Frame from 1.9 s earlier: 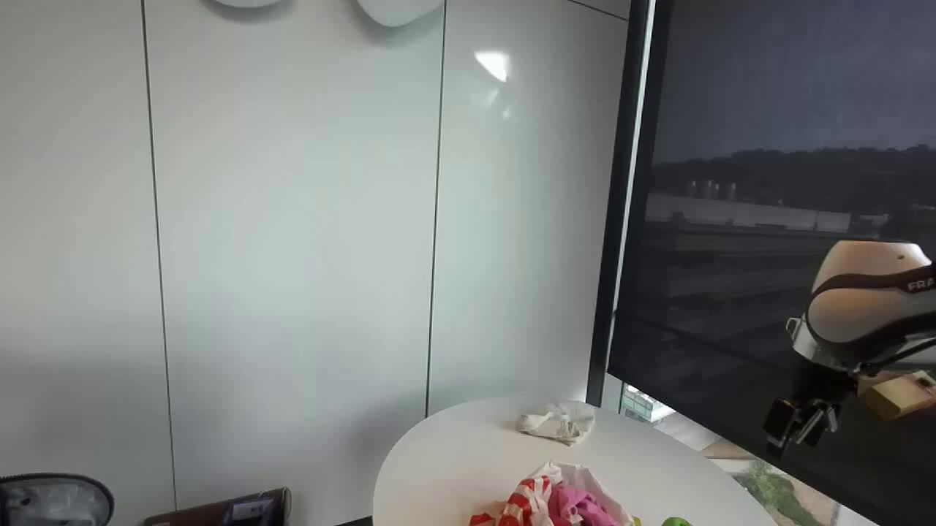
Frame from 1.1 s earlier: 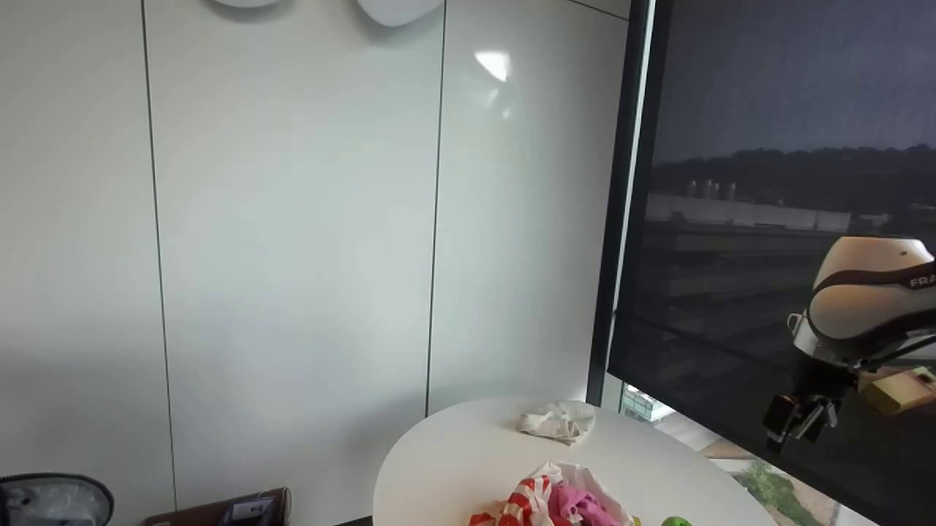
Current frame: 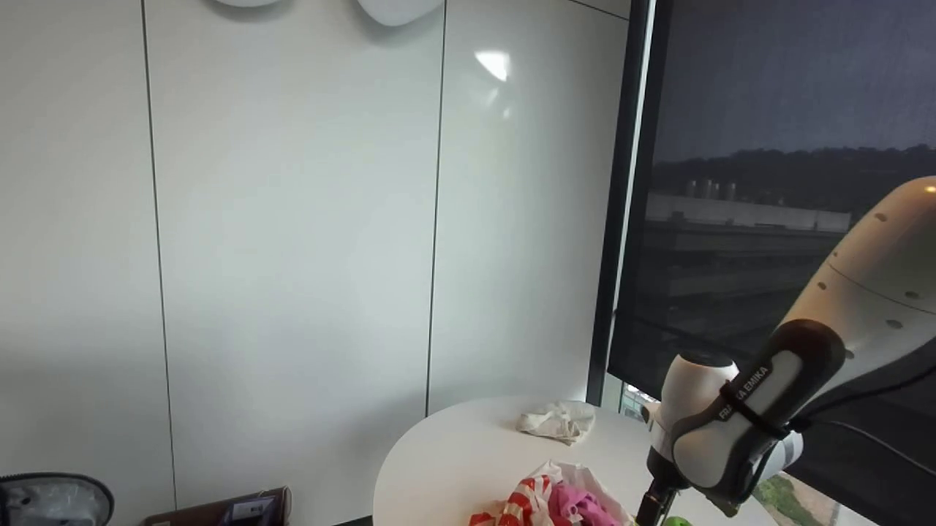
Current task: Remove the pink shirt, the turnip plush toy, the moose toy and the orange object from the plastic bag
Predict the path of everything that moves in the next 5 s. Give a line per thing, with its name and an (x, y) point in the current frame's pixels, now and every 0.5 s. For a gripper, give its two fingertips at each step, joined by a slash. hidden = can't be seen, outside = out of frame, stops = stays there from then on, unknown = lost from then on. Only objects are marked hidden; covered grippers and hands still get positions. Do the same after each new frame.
pink shirt: (582, 511) (582, 511) (582, 511) (583, 510) (602, 497) (638, 450) (685, 402) (692, 435) (683, 457) (679, 472) (675, 486)
gripper: (662, 505)/outside (604, 506)/outside (592, 506)/outside (594, 520)/outside (609, 515)/(606, 519) (639, 445)/(635, 448) (704, 386)/(699, 389) (703, 430)/(698, 433) (686, 453)/(682, 456) (686, 444)/(667, 455) (669, 468)/(646, 485)

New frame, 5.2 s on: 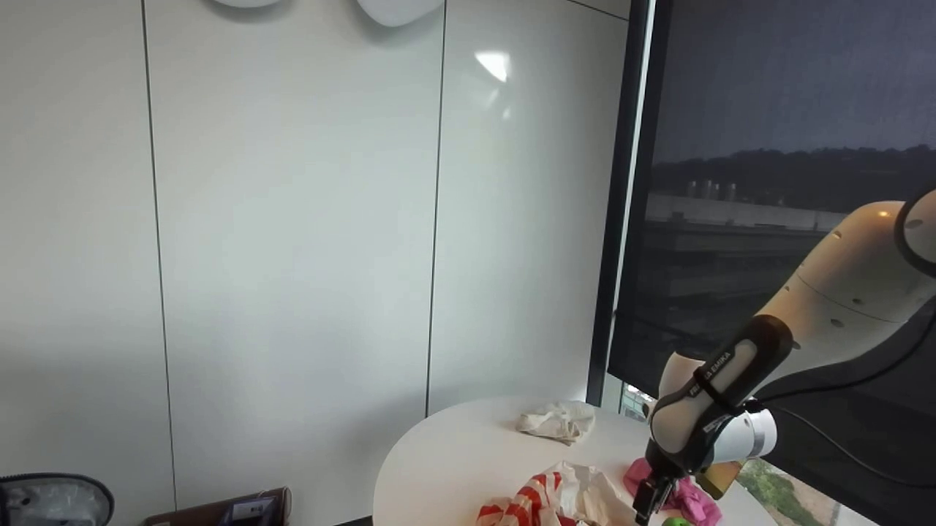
red turnip plush with green leaves: (573, 523) (573, 523) (573, 523) (573, 523) (573, 523) (573, 523) (581, 517) (613, 452) (638, 453) (661, 459) (684, 465)
gripper: (660, 501)/(641, 523) outside outside (580, 523)/outside outside outside (589, 510)/(588, 515) (626, 440)/(624, 444) (694, 403)/(691, 406) (706, 419)/(703, 422) (695, 456)/(692, 458)

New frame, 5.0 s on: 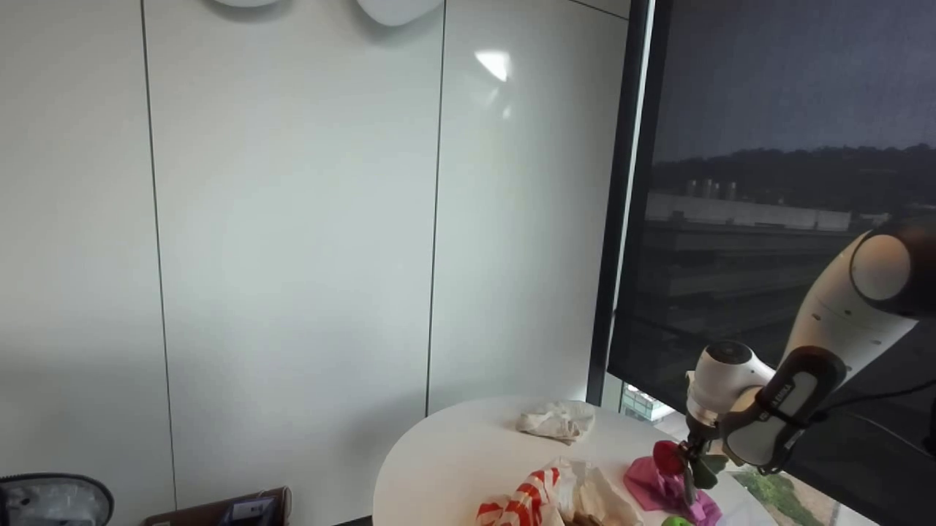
red turnip plush with green leaves: (684, 465) (676, 484) (668, 501) stops
brown moose toy: (582, 522) (582, 522) (582, 522) (582, 522) (582, 522) (582, 522) (582, 522) (582, 522) (586, 521) (592, 520) (603, 518)
gripper: (695, 456)/(692, 458) (692, 455)/(680, 467) (668, 450)/(648, 472) (629, 490)/(615, 519) (612, 502)/outside (610, 512)/outside (604, 512)/outside (603, 519)/outside outside outside (600, 500)/(597, 501)

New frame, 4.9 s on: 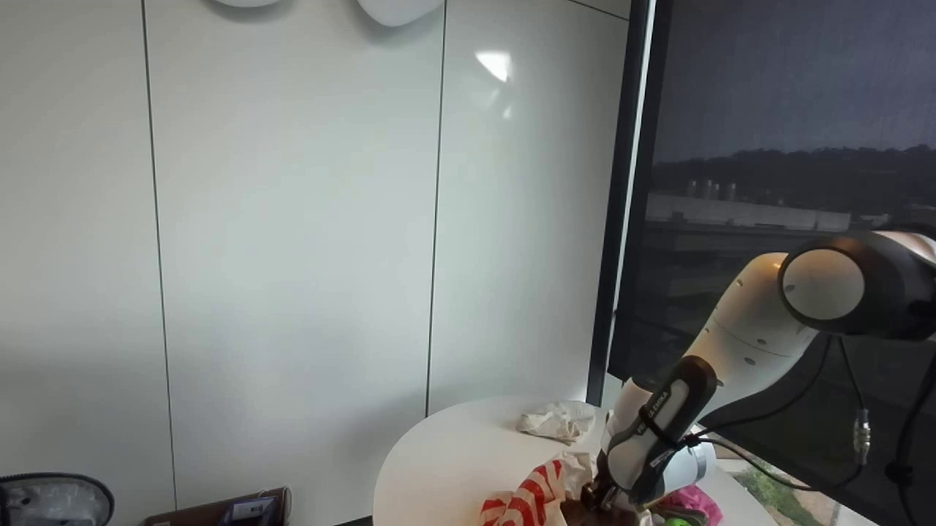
brown moose toy: (597, 519) (642, 512) (687, 505) (719, 467) (706, 460) (698, 481) (703, 500) stops
gripper: (597, 508)/(595, 509) (634, 467)/(631, 469) (694, 500)/(692, 502) (735, 444)/(733, 447) (716, 435)/(714, 437) (706, 468)/(696, 475) (684, 442)/(657, 456) (660, 501)/(636, 522) outside outside outside

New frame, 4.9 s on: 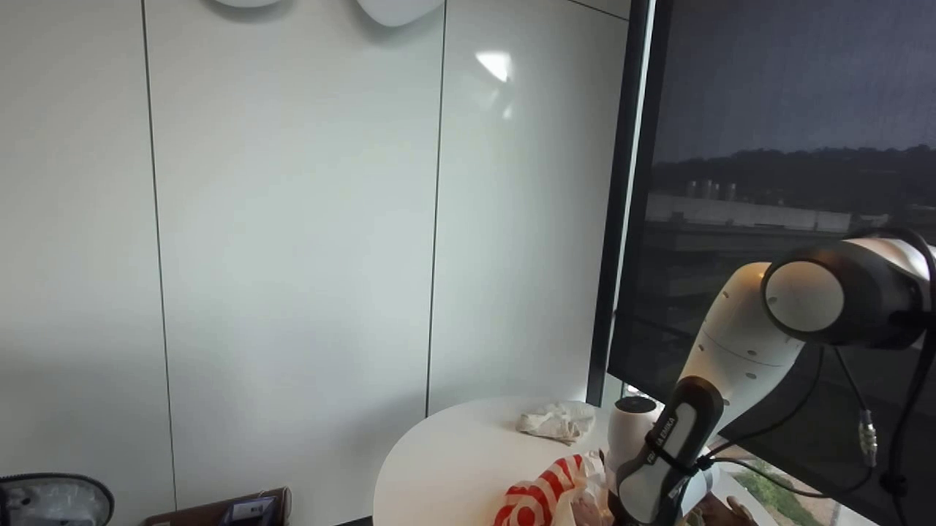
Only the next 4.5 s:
small orange object: hidden hidden hidden hidden (722, 506) (737, 507) (739, 517) hidden hidden (717, 525)
gripper: outside outside outside outside (723, 501)/(709, 510) (736, 505)/(722, 513) (734, 517)/(721, 525) (741, 512)/(721, 523) (741, 492)/(716, 503) (731, 495)/(709, 504)

